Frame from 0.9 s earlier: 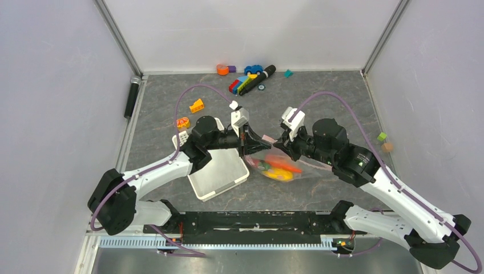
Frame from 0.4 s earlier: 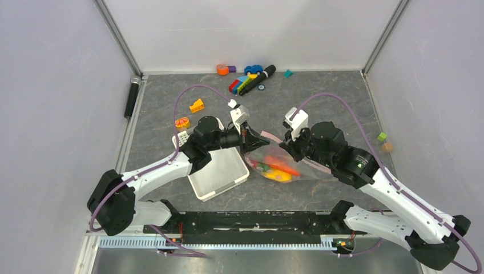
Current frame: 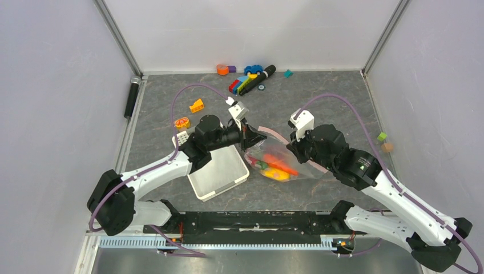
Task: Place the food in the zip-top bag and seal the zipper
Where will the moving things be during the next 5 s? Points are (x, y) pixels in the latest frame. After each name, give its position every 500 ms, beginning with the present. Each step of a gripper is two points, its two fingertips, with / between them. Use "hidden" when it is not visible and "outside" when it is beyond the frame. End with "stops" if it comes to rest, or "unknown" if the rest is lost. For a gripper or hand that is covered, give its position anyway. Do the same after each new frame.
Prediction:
clear zip-top bag with toy food: (280, 157) (277, 155) (275, 151) (274, 149) (274, 147) (274, 146) (272, 147) (271, 151) (271, 149) (271, 148) (288, 124)
left gripper: (266, 139)/(266, 136) (263, 135)/(263, 132) (261, 132)/(261, 129) (260, 129)/(259, 127) (259, 128)/(259, 126) (259, 128)/(259, 126) (259, 129)/(259, 126) (266, 138)/(266, 135) (263, 136)/(256, 125) (260, 133)/(245, 114) (242, 124)/(222, 112)
right gripper: (287, 147)/(288, 145) (293, 150)/(295, 147) (300, 152)/(302, 150) (306, 155)/(308, 152) (309, 155)/(310, 153) (310, 156)/(311, 153) (305, 178)/(300, 157) (293, 179)/(287, 159) (285, 158)/(283, 147) (277, 138)/(280, 134) (301, 117)/(303, 114)

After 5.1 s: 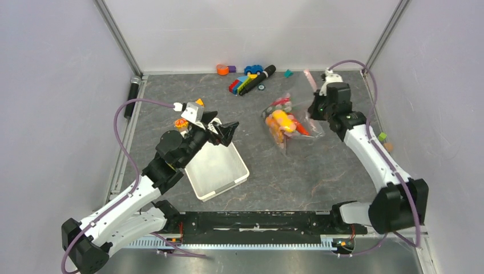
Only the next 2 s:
clear zip-top bag with toy food: (293, 118) (331, 114) stops
left gripper: (239, 123)/(218, 113) (237, 122)/(215, 115) (231, 124)/(215, 118) (223, 128)/(209, 121) (217, 131)/(205, 122)
right gripper: (309, 113)/(311, 110) (348, 109)/(350, 106) (349, 106)/(360, 111) (334, 139)/(346, 143) (335, 152)/(346, 157)

